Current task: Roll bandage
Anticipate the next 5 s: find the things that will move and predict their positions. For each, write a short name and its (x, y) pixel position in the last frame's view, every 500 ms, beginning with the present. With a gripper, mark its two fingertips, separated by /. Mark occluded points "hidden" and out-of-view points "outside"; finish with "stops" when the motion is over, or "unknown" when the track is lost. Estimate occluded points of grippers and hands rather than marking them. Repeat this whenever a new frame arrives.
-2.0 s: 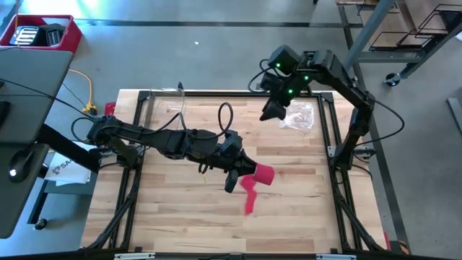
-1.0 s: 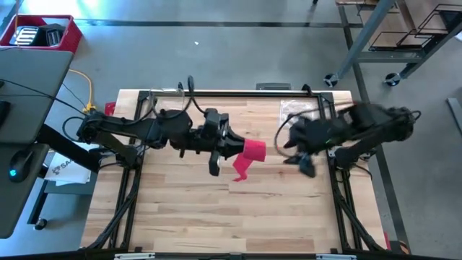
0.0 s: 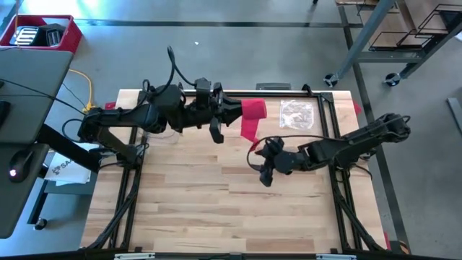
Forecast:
pink bandage roll: (252, 118) (250, 116) (247, 116) (243, 135) (238, 146) (238, 153) (239, 159) (238, 156) (222, 139) (208, 158) (205, 159)
robot's left gripper: (253, 104)/(253, 105) (252, 103)/(253, 104) (248, 103)/(248, 104) (243, 132)/(243, 133) (238, 144)/(238, 145) (239, 144)/(238, 145) (242, 150)/(241, 151) (240, 140)/(240, 141) (221, 128)/(221, 129) (208, 150)/(207, 151) (202, 168)/(201, 169)
robot's right gripper: (250, 164)/(254, 153) (243, 154)/(249, 144) (246, 146)/(247, 144) (261, 129)/(261, 129) (260, 146)/(260, 146) (255, 163)/(256, 163) (254, 159)/(254, 156) (253, 135)/(253, 127) (237, 141)/(240, 129) (213, 154)/(218, 138) (220, 136)/(220, 136)

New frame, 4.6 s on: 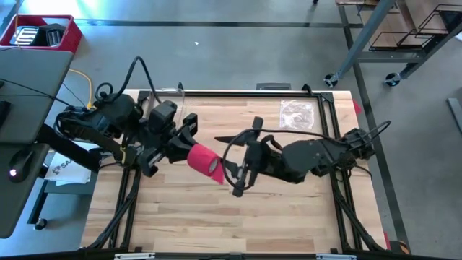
pink bandage roll: (206, 162) (205, 158) (205, 155) (204, 155) (203, 158) (201, 153) (201, 151) (204, 153) (200, 156) (198, 150) (187, 146)
robot's left gripper: (208, 154)/(207, 154) (200, 172)/(200, 173) (198, 160)/(197, 161) (204, 125)/(203, 127) (203, 130)/(203, 131) (200, 125)/(200, 127) (208, 124)/(208, 125) (206, 126)/(206, 127) (192, 127)/(192, 128) (186, 133)/(186, 134) (183, 145)/(182, 146)
robot's right gripper: (211, 154)/(215, 139) (222, 137)/(222, 136) (222, 168)/(222, 168) (203, 178)/(203, 178) (201, 181)/(201, 181) (199, 174)/(199, 174) (196, 171)/(196, 171) (201, 172)/(201, 172) (205, 185)/(205, 185) (222, 143)/(222, 143) (226, 132)/(226, 132)

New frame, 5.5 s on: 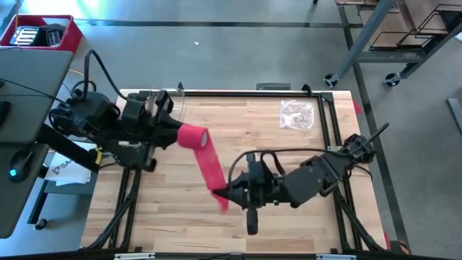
pink bandage roll: (202, 156) (200, 149) (202, 147) (200, 154) (198, 154) (191, 134) (198, 138) (202, 142) (205, 144) (207, 146) (209, 149)
robot's left gripper: (195, 128)/(195, 130) (195, 117)/(195, 118) (201, 118)/(201, 120) (195, 122)/(195, 123) (194, 124)/(194, 126) (177, 112)/(177, 113) (190, 110)/(190, 111) (200, 112)/(200, 113) (211, 142)/(211, 143) (210, 146)/(210, 147) (213, 160)/(212, 161)
robot's right gripper: (213, 191)/(213, 191) (204, 184)/(204, 184) (202, 180)/(202, 180) (201, 184)/(201, 184) (202, 172)/(202, 172) (216, 157)/(216, 157) (202, 157)/(202, 157) (201, 146)/(201, 146) (201, 126)/(201, 126) (208, 122)/(208, 116) (210, 119)/(208, 109)

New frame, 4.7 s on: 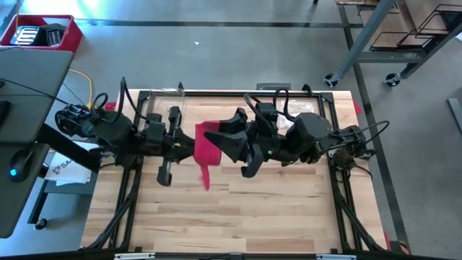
pink bandage roll: (207, 147) (210, 151) (206, 159) (201, 152) (200, 143) (212, 141) (224, 138) (222, 151) (216, 166) (212, 179) (212, 177)
robot's left gripper: (210, 157)/(209, 158) (210, 155)/(210, 156) (207, 156)/(207, 157) (204, 149)/(204, 150) (198, 131)/(198, 132) (200, 123)/(200, 124) (204, 141)/(204, 142) (213, 196)/(213, 197) (208, 201)/(208, 202) (207, 177)/(207, 178) (207, 173)/(206, 174)
robot's right gripper: (208, 125)/(207, 116) (208, 136)/(207, 125) (207, 160)/(208, 150) (229, 145)/(231, 133) (213, 180)/(217, 167) (193, 175)/(195, 169) (243, 133)/(243, 133) (273, 63)/(273, 63) (250, 113)/(250, 113) (238, 166)/(241, 160) (239, 167)/(244, 159)

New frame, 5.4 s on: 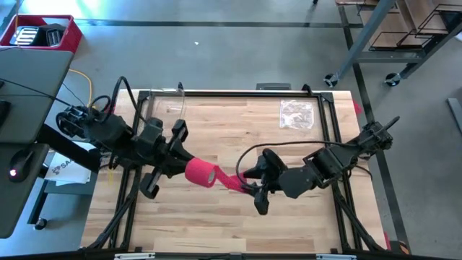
pink bandage roll: (209, 176) (204, 176) (199, 176) (191, 175) (178, 165) (190, 145) (199, 128) (203, 132) (187, 124) (173, 121) (196, 140)
robot's left gripper: (203, 165)/(203, 167) (201, 175)/(200, 176) (198, 178)/(197, 179) (194, 168)/(193, 169) (180, 155)/(179, 156) (195, 128)/(194, 129) (198, 119)/(198, 120) (202, 122)/(201, 124) (176, 98)/(176, 99) (144, 71)/(144, 73) (175, 91)/(176, 92)
robot's right gripper: (236, 185)/(239, 175) (232, 153)/(239, 148) (248, 162)/(257, 158) (227, 184)/(228, 169) (223, 171)/(226, 152) (212, 176)/(215, 156) (201, 164)/(206, 148) (197, 153)/(199, 141) (197, 165)/(197, 165) (211, 191)/(211, 191) (218, 205)/(218, 205)

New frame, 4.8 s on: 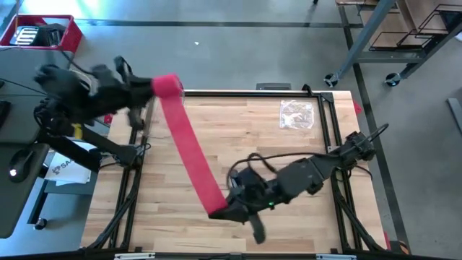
pink bandage roll: (185, 135) (213, 148) (199, 140) (184, 132) (181, 133) (190, 148) (201, 149) (204, 139) (199, 142) (211, 142) (239, 133)
robot's left gripper: (166, 81)/(167, 82) (189, 106)/(190, 107) (202, 108)/(202, 109) (157, 67)/(157, 68) (148, 91)/(148, 92) (152, 82)/(152, 82) (159, 92)/(159, 92) (166, 89)/(167, 89) (155, 70)/(156, 70) (166, 85)/(166, 85) (204, 133)/(204, 134)
robot's right gripper: (208, 213)/(208, 213) (240, 206)/(240, 206) (240, 211)/(240, 211) (240, 238)/(240, 238) (267, 216)/(267, 216) (260, 235)/(260, 235) (247, 219)/(247, 219) (247, 202)/(247, 202) (234, 232)/(234, 232) (252, 210)/(252, 210) (276, 129)/(276, 129)

